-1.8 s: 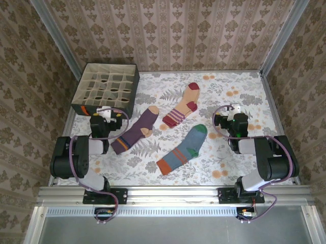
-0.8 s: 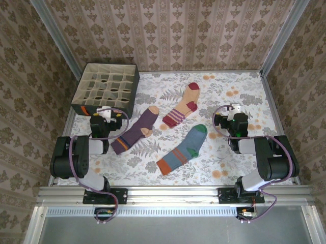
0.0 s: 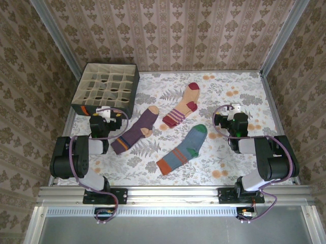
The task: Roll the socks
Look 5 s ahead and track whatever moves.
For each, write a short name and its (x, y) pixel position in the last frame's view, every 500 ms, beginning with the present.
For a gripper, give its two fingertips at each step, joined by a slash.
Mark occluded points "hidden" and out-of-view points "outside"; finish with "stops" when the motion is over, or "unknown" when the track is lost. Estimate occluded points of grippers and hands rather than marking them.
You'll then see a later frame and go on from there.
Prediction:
blue sock with green toe and orange cuff: (184, 149) (184, 149) (184, 149) (190, 140) (191, 136) (192, 133) (193, 132) (194, 130) (192, 129) stops
robot's left gripper: (99, 114)/(117, 115) (96, 111)/(113, 111) (140, 123)/(147, 128) (162, 139)/(165, 145) (173, 146)/(174, 151) (179, 154)/(178, 160) (183, 155)/(182, 157) (182, 150)/(182, 150) (179, 149)/(179, 149) (178, 150)/(178, 150) (175, 144)/(175, 151)
robot's right gripper: (217, 112)/(234, 112) (219, 101)/(235, 104) (195, 137)/(201, 138) (199, 126)/(202, 127) (199, 111)/(204, 112) (192, 146)/(197, 146) (193, 147)/(198, 146) (188, 150)/(196, 148) (182, 154)/(190, 150) (182, 154)/(184, 153) (182, 154)/(182, 154)

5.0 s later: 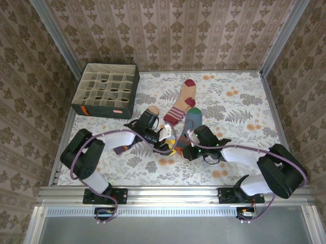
robot's left gripper: (175, 144)/(175, 151) (177, 146)/(176, 155) (179, 151)/(179, 152) (181, 151)/(181, 151) (180, 149)/(180, 150) (175, 143)/(175, 148) (177, 149)/(176, 154) (176, 149)/(175, 154) (178, 151)/(178, 151) stops
robot's right gripper: (183, 154)/(183, 154) (181, 157)/(181, 157) (181, 158)/(182, 158) (186, 148)/(192, 147) (186, 152)/(189, 152) (184, 151)/(187, 151) (181, 151)/(184, 151) (181, 152)/(184, 151) (192, 148)/(196, 148) (187, 146)/(192, 145) (181, 151)/(185, 150)

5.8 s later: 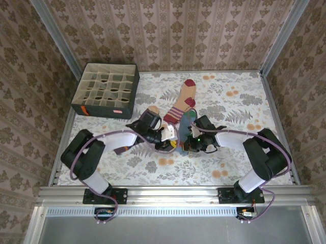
robot's left gripper: (175, 144)/(175, 147) (180, 143)/(180, 147) (181, 142)/(181, 143) (181, 142)/(181, 144) (174, 137)/(175, 143) (176, 142)/(174, 148) (177, 146)/(177, 147) (180, 149)/(180, 149) (180, 149)/(180, 149) (180, 149)/(180, 150) (181, 151)/(181, 152)
robot's right gripper: (185, 149)/(185, 149) (184, 150)/(184, 150) (189, 143)/(193, 144) (187, 146)/(190, 147) (185, 146)/(187, 146) (184, 146)/(186, 146) (189, 148)/(194, 149) (188, 144)/(195, 144) (184, 149)/(190, 149) (185, 150)/(189, 150) (186, 145)/(193, 144)

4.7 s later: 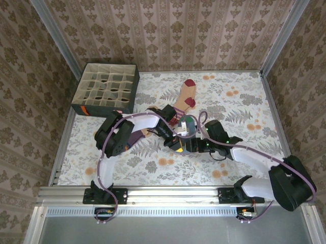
blue sock with green toe and orange cuff: (187, 135) (187, 136) (187, 136) (187, 137) (187, 137) (188, 137) (190, 138) (190, 140) (191, 142) stops
robot's left gripper: (181, 150)/(181, 150) (181, 152)/(181, 152) (181, 152)/(181, 152) (176, 144)/(176, 147) (178, 149)/(178, 152) (181, 146)/(179, 152) (182, 149)/(182, 149) (181, 155)/(181, 155) (182, 158)/(182, 159) (187, 159)/(187, 159) (187, 156)/(187, 156)
robot's right gripper: (186, 146)/(193, 146) (184, 149)/(190, 149) (186, 149)/(186, 149) (185, 148)/(185, 148) (185, 148)/(185, 148) (185, 149)/(185, 149) (186, 146)/(191, 148) (195, 146)/(200, 148) (196, 149)/(198, 150) (194, 147)/(194, 147) (193, 141)/(199, 144)

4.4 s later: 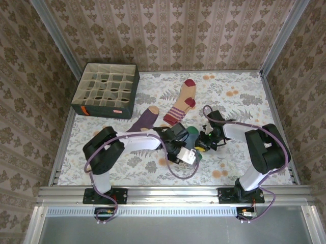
blue sock with green toe and orange cuff: (192, 144) (191, 144) (190, 144) (190, 144) (187, 142) (184, 140) stops
robot's left gripper: (185, 160)/(185, 160) (187, 156)/(187, 156) (187, 154)/(187, 154) (188, 153)/(188, 154) (185, 150)/(185, 151) (182, 145)/(181, 153) (185, 146)/(185, 153) (186, 149)/(186, 149) (182, 146)/(182, 146) (182, 146)/(182, 146) (185, 151)/(185, 151)
robot's right gripper: (195, 148)/(196, 148) (191, 143)/(196, 146) (199, 141)/(204, 144) (194, 149)/(199, 151) (193, 147)/(193, 147) (192, 146)/(192, 146) (191, 146)/(191, 146) (192, 146)/(194, 147) (194, 140)/(200, 141) (184, 140)/(190, 140) (190, 148)/(190, 148)

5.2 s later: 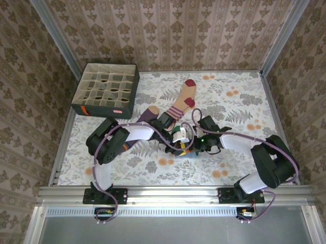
blue sock with green toe and orange cuff: (184, 143) (183, 142) (183, 142) (182, 141) (181, 139) (180, 139) (179, 139) (179, 139) (181, 138) (184, 138) (183, 141)
robot's left gripper: (184, 150)/(184, 153) (178, 146)/(179, 153) (183, 148)/(183, 154) (183, 149)/(183, 151) (181, 145)/(181, 146) (180, 144)/(180, 145) (176, 142)/(177, 145) (177, 145)/(176, 152) (179, 142)/(179, 146) (182, 142)/(182, 144) (183, 148)/(183, 148)
robot's right gripper: (190, 149)/(190, 149) (188, 148)/(188, 148) (187, 148)/(187, 148) (188, 147)/(192, 148) (190, 141)/(196, 142) (184, 141)/(188, 142) (184, 142)/(184, 142) (184, 142)/(184, 142) (185, 142)/(185, 142) (190, 140)/(196, 141) (190, 143)/(196, 145)

